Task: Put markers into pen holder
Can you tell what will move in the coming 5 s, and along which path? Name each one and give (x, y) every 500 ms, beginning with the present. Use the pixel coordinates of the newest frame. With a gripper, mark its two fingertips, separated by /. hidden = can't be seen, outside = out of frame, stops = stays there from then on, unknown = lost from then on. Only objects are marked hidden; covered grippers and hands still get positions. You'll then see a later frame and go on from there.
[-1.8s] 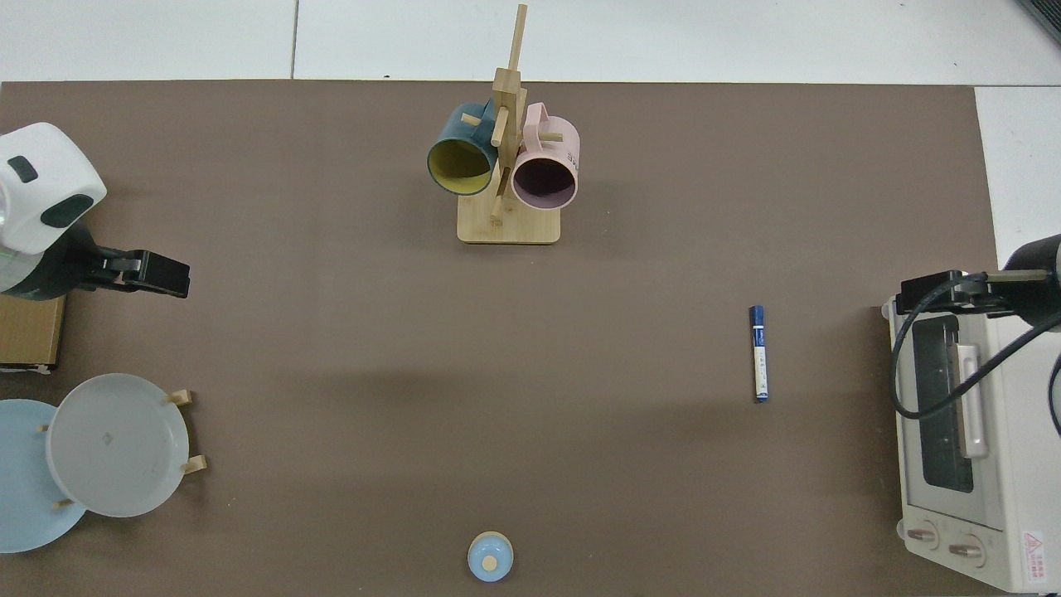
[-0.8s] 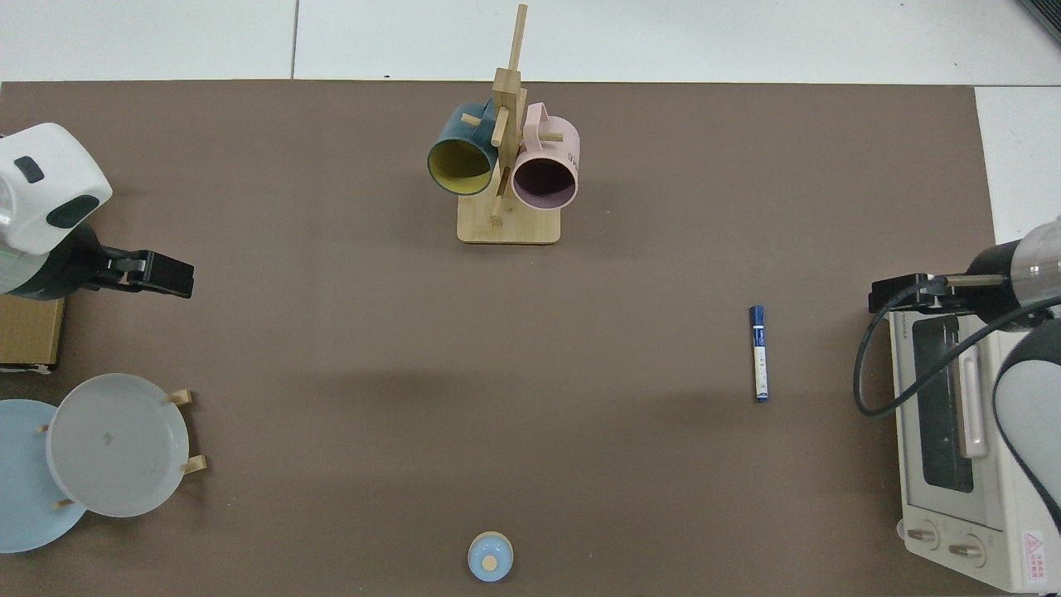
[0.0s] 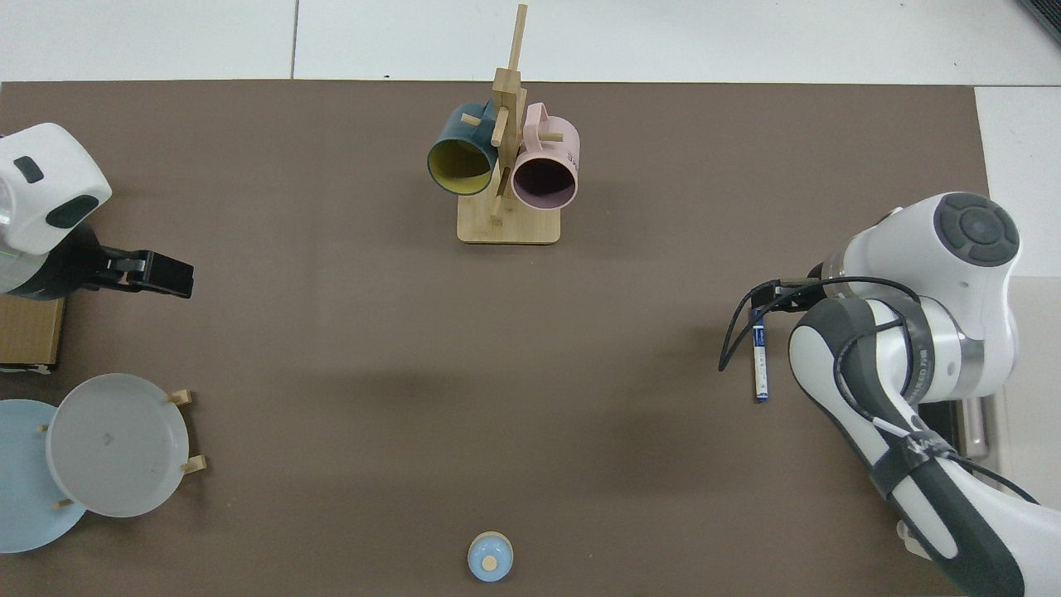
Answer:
blue and white marker: (759, 353) (759, 353) hidden hidden hidden (670, 328) (604, 309) (528, 298) (433, 316) (430, 317) (422, 323)
robot's left gripper: (186, 289)/(100, 283) (185, 289)/(100, 283) (185, 289)/(99, 283) (185, 289)/(99, 283) (189, 289)/(103, 283) (221, 309)/(147, 276) (273, 332)/(229, 266) (341, 335)/(328, 252) (368, 339)/(372, 254) (388, 362)/(396, 286) (389, 345)/(390, 322)
robot's right gripper: (823, 312)/(761, 309) (804, 327)/(745, 323) (791, 333)/(738, 330) (766, 334)/(756, 333) (731, 319)/(721, 315) (684, 308)/(675, 299) (617, 295)/(612, 283) (493, 311)/(489, 297) (460, 320)/(458, 306) (452, 326)/(450, 312) (449, 333)/(446, 319)

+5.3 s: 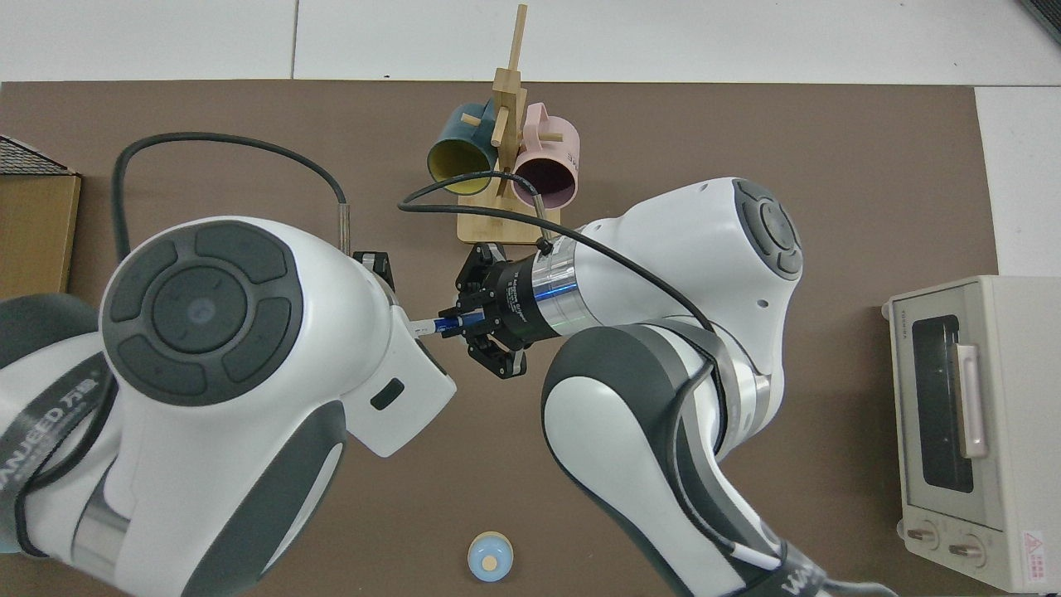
blue and white marker: (418, 328) (390, 338) (241, 309) (121, 299) hidden hidden hidden hidden hidden hidden hidden
robot's left gripper: (388, 342)/(389, 324) (360, 352)/(360, 334) (192, 327)/(187, 311) (11, 325)/(3, 309) outside outside outside outside outside outside (102, 330)/(52, 284)
robot's right gripper: (448, 333)/(445, 319) (501, 361)/(477, 291) (683, 341)/(622, 294) (883, 277)/(806, 265) (941, 287)/(859, 294) stops

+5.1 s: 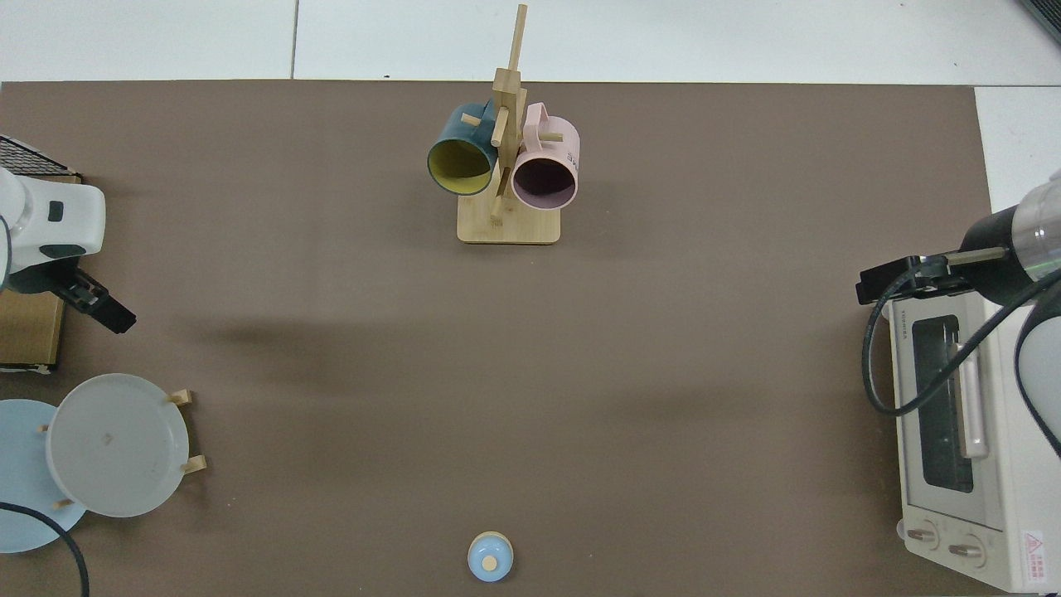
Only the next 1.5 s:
robot's left gripper: (122, 327)/(69, 286) (175, 302)/(109, 282) (184, 307)/(108, 296) (184, 316)/(98, 308)

